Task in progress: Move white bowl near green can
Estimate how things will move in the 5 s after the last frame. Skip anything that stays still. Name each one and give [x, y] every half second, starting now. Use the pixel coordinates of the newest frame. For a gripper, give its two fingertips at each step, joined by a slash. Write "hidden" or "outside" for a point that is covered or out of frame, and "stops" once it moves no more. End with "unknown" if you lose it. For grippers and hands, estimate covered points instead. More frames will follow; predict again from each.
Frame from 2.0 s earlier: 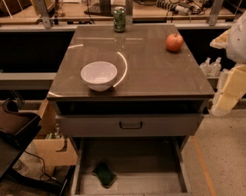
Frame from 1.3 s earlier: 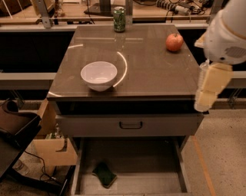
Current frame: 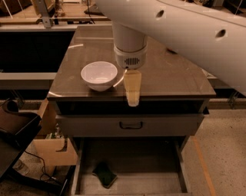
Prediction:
robot gripper with yellow fingers: [133, 104]/[131, 44] [131, 104]/[128, 44] [118, 105]/[114, 45] [109, 107]/[107, 47] [105, 109]/[105, 48] [103, 113]/[103, 53] [101, 114]/[100, 57] [100, 105]/[100, 67] [99, 94]/[99, 80] [102, 90]/[102, 76] [105, 86]/[104, 72]

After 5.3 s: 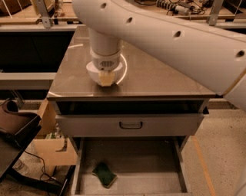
white bowl: [105, 72] [114, 43] [119, 30] [122, 23] [123, 20] [127, 20] [131, 16] [132, 15] [135, 17] [138, 21] [136, 27]
robot gripper with yellow fingers: [106, 83]/[106, 69] [117, 55]/[116, 44] [123, 42]/[122, 32] [126, 34]/[125, 25] [127, 32]/[126, 23] [129, 31]/[129, 23] [131, 29]/[131, 20] [132, 27]/[132, 19] [135, 29]/[135, 20] [137, 32]/[138, 25] [136, 38]/[137, 30]

